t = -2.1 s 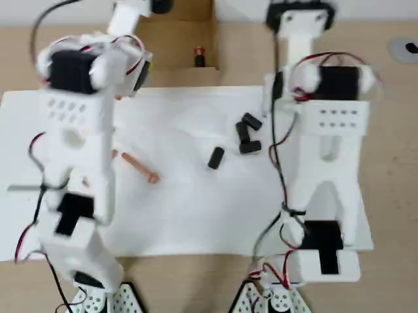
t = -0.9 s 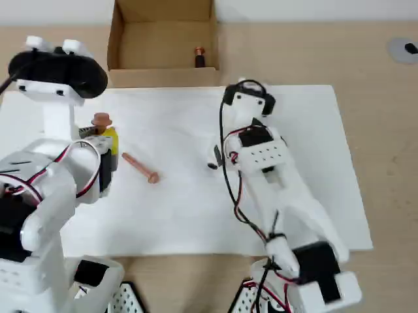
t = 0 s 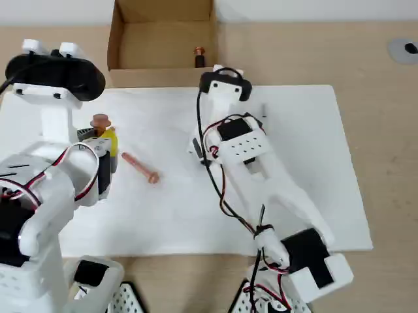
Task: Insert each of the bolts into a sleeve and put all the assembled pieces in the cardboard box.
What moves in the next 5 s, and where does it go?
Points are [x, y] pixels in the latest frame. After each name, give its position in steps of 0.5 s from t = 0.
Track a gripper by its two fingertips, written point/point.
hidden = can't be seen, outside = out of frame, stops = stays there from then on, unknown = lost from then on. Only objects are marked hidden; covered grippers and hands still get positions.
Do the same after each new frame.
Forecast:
copper bolt: [100, 127] [100, 127] [100, 128] [79, 132] [71, 140] [69, 153] [74, 156] [96, 128] [106, 116] [121, 126] [137, 135]
black sleeve: hidden hidden hidden hidden hidden hidden [223, 126] [175, 156] [150, 173] stops
left gripper: [96, 129]/[110, 130] [96, 129]/[110, 130] [95, 130]/[110, 131] [72, 134]/[88, 133] [60, 143]/[79, 141] [58, 155]/[77, 152] [60, 158]/[81, 153] [82, 125]/[100, 118] [90, 111]/[108, 104] [106, 119]/[124, 114] [122, 127]/[139, 124]
right gripper: [206, 150]/[229, 156] [206, 155]/[225, 162] [210, 155]/[222, 160] [210, 118]/[223, 123] [214, 109]/[229, 111] [220, 118]/[237, 116] [215, 132]/[233, 126] [169, 163]/[184, 152] [145, 180]/[158, 166] [146, 181]/[158, 164] [146, 181]/[158, 162]

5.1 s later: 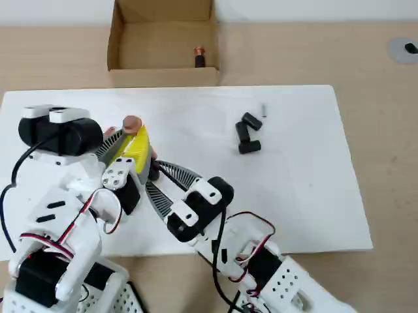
copper bolt: [140, 137] [130, 130] [123, 142] [129, 148] [134, 154] [131, 146] [132, 145] [136, 149] [142, 158] [148, 170] [173, 117]
black sleeve: [152, 170] [150, 169] [150, 170] [150, 170] [151, 170] [150, 170] [151, 170] [152, 170] [153, 171] [155, 175] [176, 124]
left gripper: [125, 129]/[142, 126] [112, 125]/[133, 121] [104, 135]/[126, 130] [111, 140]/[132, 137] [118, 146]/[138, 143] [114, 139]/[134, 135] [115, 137]/[135, 134] [121, 140]/[140, 137] [127, 150]/[149, 148] [127, 163]/[151, 164] [105, 170]/[127, 173]
right gripper: [146, 181]/[158, 162] [143, 176]/[157, 161] [143, 177]/[157, 163] [144, 178]/[157, 162] [144, 178]/[157, 162] [143, 177]/[157, 162] [143, 177]/[157, 162] [145, 179]/[157, 162] [146, 181]/[158, 162] [150, 183]/[159, 164] [168, 128]/[183, 117]

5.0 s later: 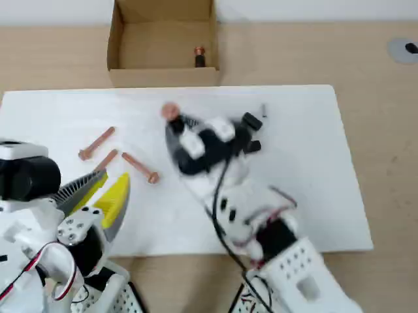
copper bolt: [173, 117] hidden hidden hidden [196, 42] [201, 58] stops
copper bolt: [97, 143] [97, 143] [97, 143] [97, 143] [97, 143] [97, 143] [97, 143] [97, 143] [98, 141] [91, 124] [88, 120]
black sleeve: [176, 124] hidden hidden hidden hidden [201, 61] stops
assembled copper bolt and black sleeve: [200, 57] hidden hidden hidden [172, 56] [163, 57] stops
left gripper: [105, 170]/[127, 173] [92, 167]/[107, 169] [80, 163]/[87, 164] [92, 152]/[103, 155] [104, 142]/[118, 145] [63, 146]/[80, 153] [69, 149]/[86, 147] [73, 147]/[84, 153] [77, 144]/[83, 154] [71, 121]/[72, 132] [71, 110]/[77, 111]
right gripper: [168, 128]/[183, 117] [180, 76]/[194, 68] [191, 23]/[205, 19] [191, 34]/[208, 30] [190, 44]/[210, 40] [199, 46]/[225, 42] [208, 59]/[234, 55] stops

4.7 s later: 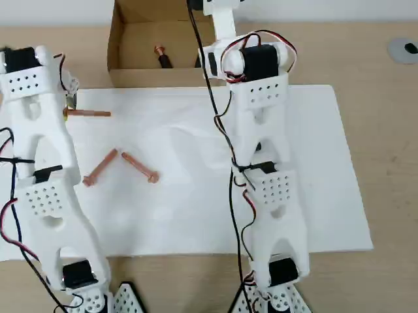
copper bolt: [86, 113] [89, 125] [99, 136] [103, 133] [101, 132] [97, 127] [93, 123] [85, 124] [77, 127] [68, 130] [59, 133]
left gripper: [66, 107]/[66, 118] [74, 112]/[85, 107] [82, 121]/[95, 115] [85, 118]/[99, 111] [88, 122]/[101, 116] [84, 117]/[96, 111] [79, 112]/[91, 107] [71, 111]/[82, 106] [62, 111]/[73, 106] [52, 111]/[64, 106] [40, 129]/[54, 119]
right gripper: [208, 59]/[234, 55] [208, 59]/[234, 55] [208, 59]/[234, 55] [208, 60]/[234, 56] [208, 60]/[234, 56] [210, 61]/[235, 57] [211, 62]/[237, 58] [217, 81]/[241, 76] [224, 104]/[247, 99] [231, 127]/[252, 122] [234, 133]/[253, 128]

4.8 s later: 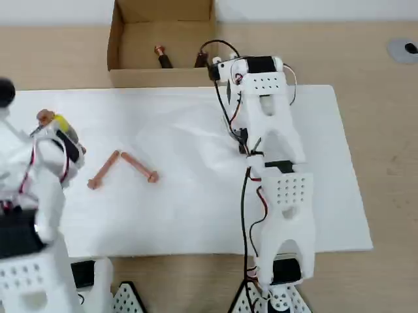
copper bolt: [60, 131] [58, 137] [56, 142] [56, 142] [56, 137] [62, 127] [69, 117] [87, 119] [113, 124] [124, 127] [126, 129]
black sleeve: [243, 132] [243, 132] [243, 132] [243, 132] hidden hidden [206, 123] [189, 135] [162, 145] [152, 149] [152, 149]
left gripper: [41, 126]/[56, 117] [38, 134]/[53, 124] [35, 141]/[50, 129] [35, 141]/[51, 129] [35, 136]/[50, 125] [41, 127]/[57, 114] [46, 117]/[64, 104] [66, 118]/[84, 106] [95, 120]/[113, 112] [106, 121]/[126, 115] [108, 122]/[128, 117]
right gripper: [233, 132]/[253, 127] [235, 134]/[252, 129] [237, 135]/[250, 130] [236, 126]/[249, 120] [228, 92]/[243, 86] [214, 110]/[231, 103] [200, 128]/[219, 119] [181, 142]/[199, 132] [155, 154]/[172, 143] [145, 158]/[161, 147] [145, 158]/[161, 147]

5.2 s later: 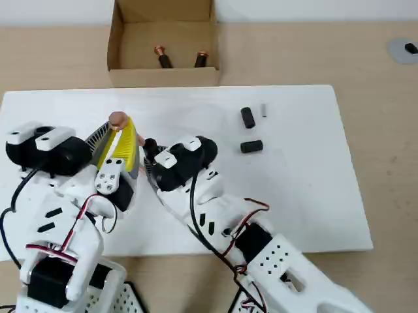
copper bolt: [127, 130] [130, 133] [132, 136] [131, 139] [127, 142] [125, 141] [126, 143] [127, 147] [133, 151] [140, 155] hidden
black sleeve: [152, 149] [149, 153] [147, 157] [145, 159] [144, 160] [143, 159] [143, 159] [144, 159] [145, 160] [146, 161] hidden
left gripper: [110, 122]/[129, 117] [113, 127]/[132, 122] [116, 132]/[135, 127] [114, 135]/[133, 131] [109, 138]/[129, 133] [105, 138]/[126, 133] [107, 141]/[127, 136] [110, 144]/[130, 140] [112, 152]/[137, 150] [114, 160]/[144, 161] [88, 170]/[121, 167]
right gripper: [145, 158]/[161, 147] [143, 162]/[157, 150] [141, 166]/[154, 154] [139, 168]/[152, 155] [137, 168]/[151, 155] [136, 167]/[150, 154] [137, 168]/[151, 154] [138, 169]/[151, 155] [139, 169]/[152, 155] [140, 169]/[153, 154] [153, 109]/[167, 97]

